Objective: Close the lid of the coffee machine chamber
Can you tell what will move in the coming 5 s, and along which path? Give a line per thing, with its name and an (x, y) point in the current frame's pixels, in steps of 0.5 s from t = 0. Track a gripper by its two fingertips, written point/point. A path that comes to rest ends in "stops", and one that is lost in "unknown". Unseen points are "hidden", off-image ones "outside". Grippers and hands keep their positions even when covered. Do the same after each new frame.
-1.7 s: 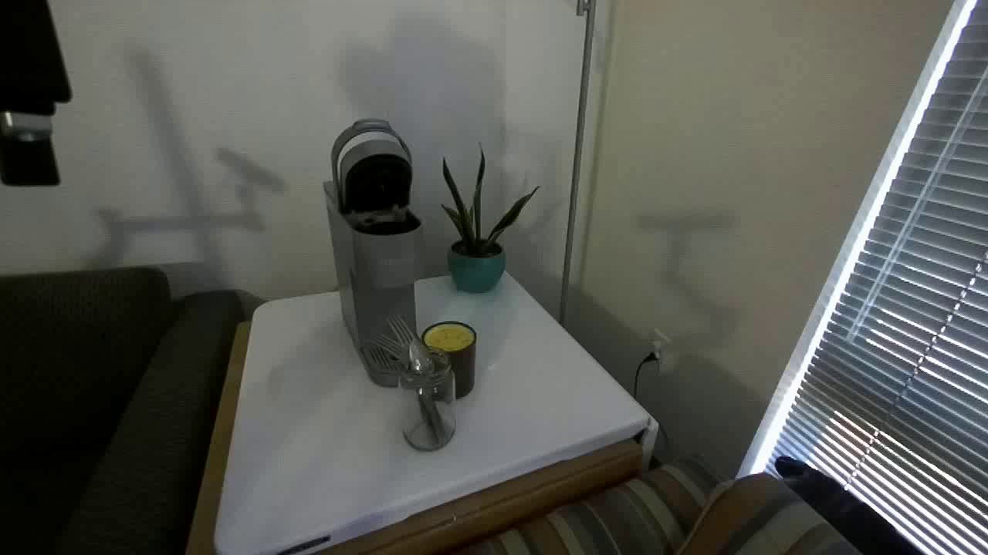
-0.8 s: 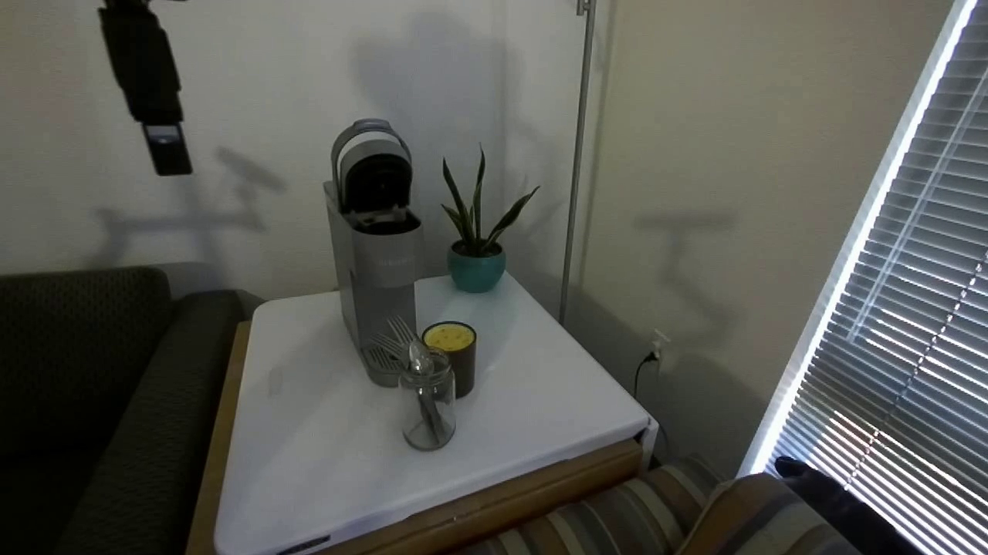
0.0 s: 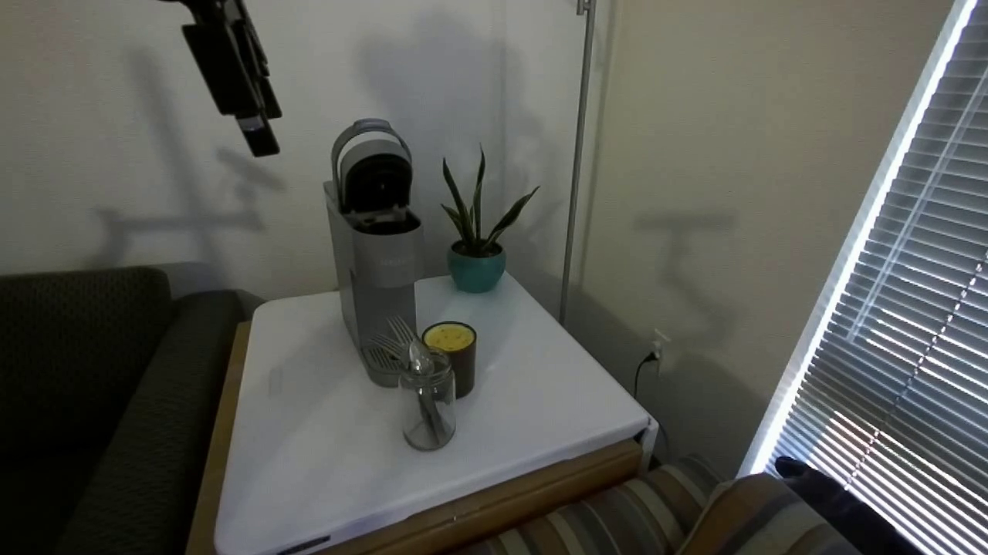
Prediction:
gripper: (274, 151)/(273, 118) (354, 149)/(350, 110) (355, 148)/(358, 107) (366, 120)/(365, 80) (374, 88)/(358, 51) (375, 81)/(354, 52) (363, 104)/(357, 96) (364, 128)/(364, 128) (367, 135)/(367, 135) (369, 146)/(369, 146) (365, 156)/(365, 155)

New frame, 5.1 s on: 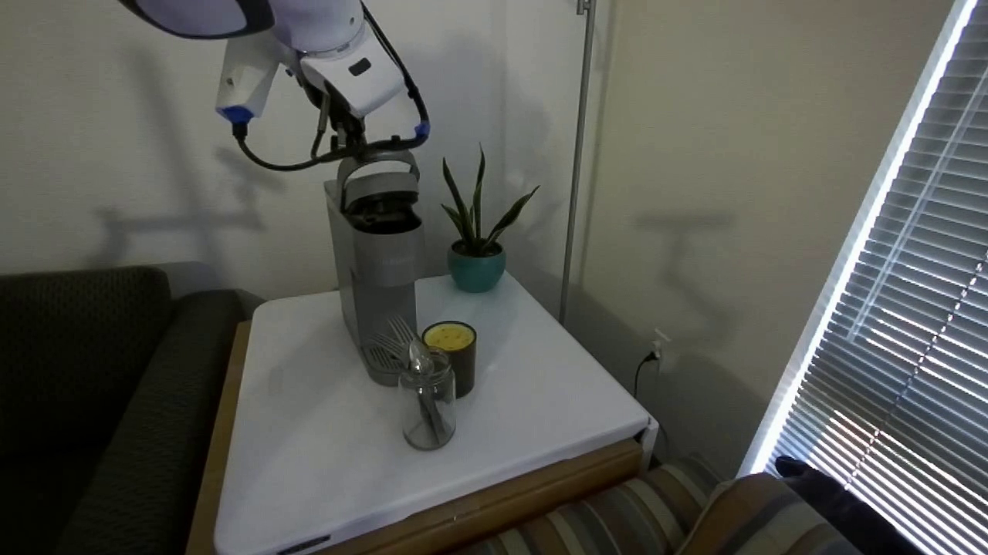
gray coffee machine lid with handle: (378, 183) (380, 191) (383, 198) (385, 202) stops
gripper: (361, 152)/(361, 152) (365, 165)/(365, 164) (365, 187)/(365, 186) (360, 181)/(360, 180) (355, 188)/(355, 187) (356, 197)/(356, 197) (352, 210)/(352, 209) (348, 208)/(348, 207) stops

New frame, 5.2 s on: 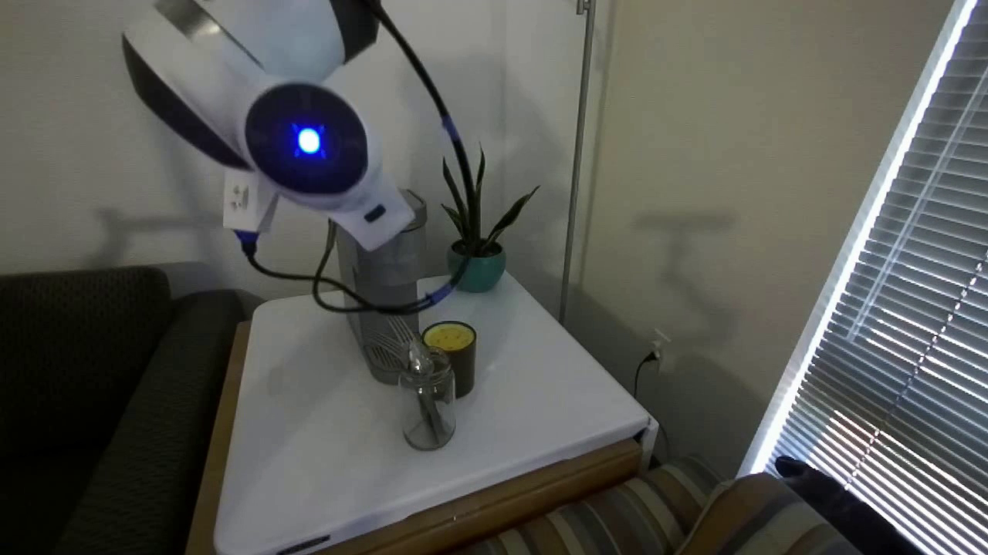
gripper: (348, 189)/(348, 188) (349, 113)/(349, 112) (364, 166)/(364, 166) (362, 230)/(362, 230) (368, 251)/(368, 251) (392, 223)/(392, 223) (389, 199)/(389, 199) (396, 206)/(396, 205) (396, 219)/(396, 218) (395, 226)/(395, 225) (395, 229)/(395, 229)

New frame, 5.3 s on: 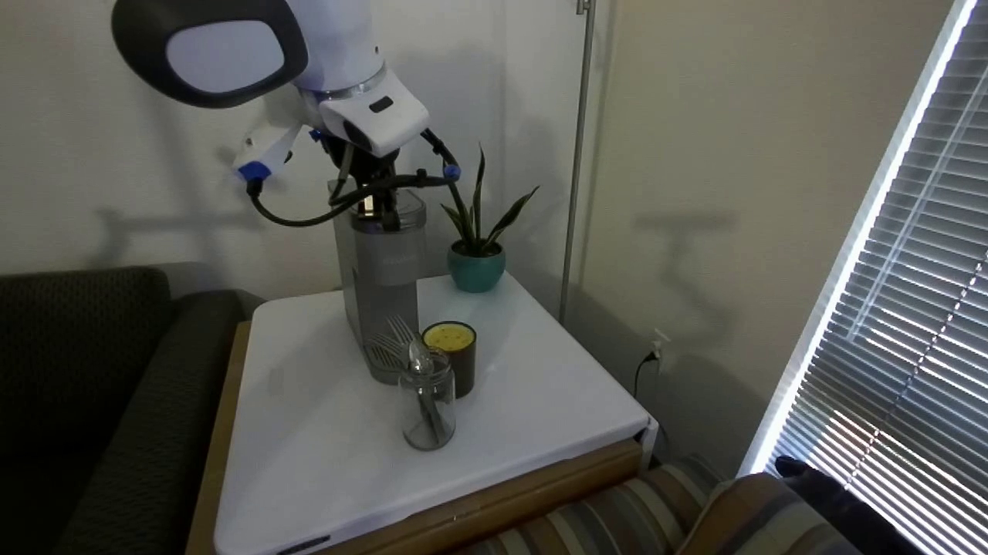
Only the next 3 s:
gripper: (394, 229)/(394, 229) (400, 221)/(400, 221) (389, 179)/(389, 178) (366, 131)/(366, 131) (363, 105)/(363, 105) (359, 102)/(353, 87) (357, 97)/(346, 67)

